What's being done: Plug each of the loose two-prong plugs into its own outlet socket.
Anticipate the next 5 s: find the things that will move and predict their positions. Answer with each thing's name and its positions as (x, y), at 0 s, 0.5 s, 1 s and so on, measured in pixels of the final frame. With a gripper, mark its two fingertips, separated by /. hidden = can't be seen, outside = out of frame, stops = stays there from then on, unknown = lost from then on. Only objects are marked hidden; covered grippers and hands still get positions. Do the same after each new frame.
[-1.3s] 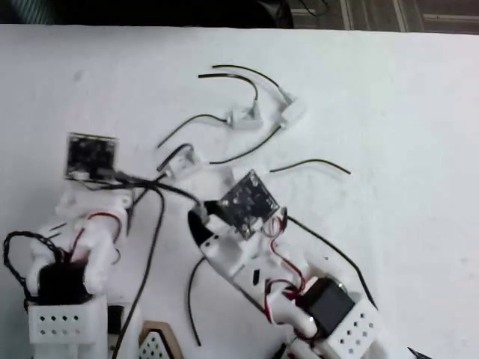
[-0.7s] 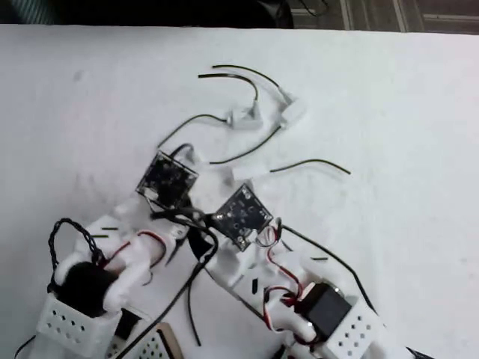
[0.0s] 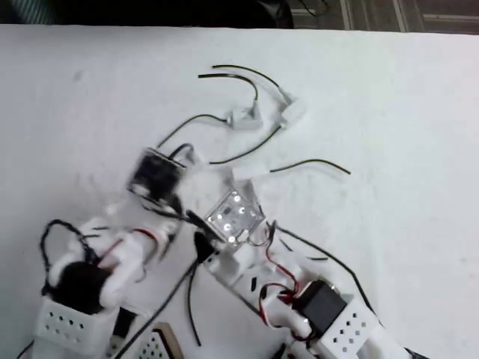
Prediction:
white socket with plugs and black wires: (228, 249) (232, 246) (232, 242) (233, 243) (234, 243) (234, 244) (234, 246) (233, 247) (234, 234) (237, 215) (240, 153)
left gripper: (178, 201)/(168, 197) (90, 181)/(79, 179) (73, 178)/(62, 179) stops
right gripper: (197, 235)/(205, 229) (225, 242)/(234, 230) (235, 253)/(239, 231) (237, 253)/(241, 231) (238, 253)/(242, 232) (237, 253)/(241, 234) (237, 256)/(240, 236) (236, 256)/(239, 236) (236, 244)/(239, 224) (237, 225)/(241, 204) (241, 163)/(244, 143)

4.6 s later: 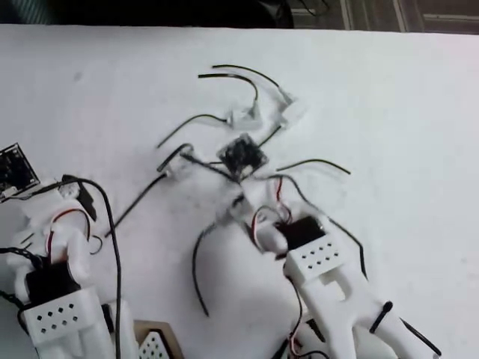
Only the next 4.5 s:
white socket with plugs and black wires: (237, 211) (240, 138) (247, 131) (251, 137) stops
left gripper: (75, 179)/(64, 179) (75, 179)/(64, 179) (75, 179)/(64, 179) (76, 185)/(65, 185) (97, 190)/(85, 189) (128, 216)/(118, 214) (139, 228)/(129, 226) (142, 234)/(130, 230) (143, 239)/(122, 232) (143, 243)/(115, 233)
right gripper: (237, 221)/(241, 200) (242, 149)/(245, 129) (254, 140)/(256, 119) (270, 153)/(276, 134) (277, 214)/(289, 204) (282, 236)/(294, 231) (279, 247)/(290, 242) (276, 254)/(285, 249) stops

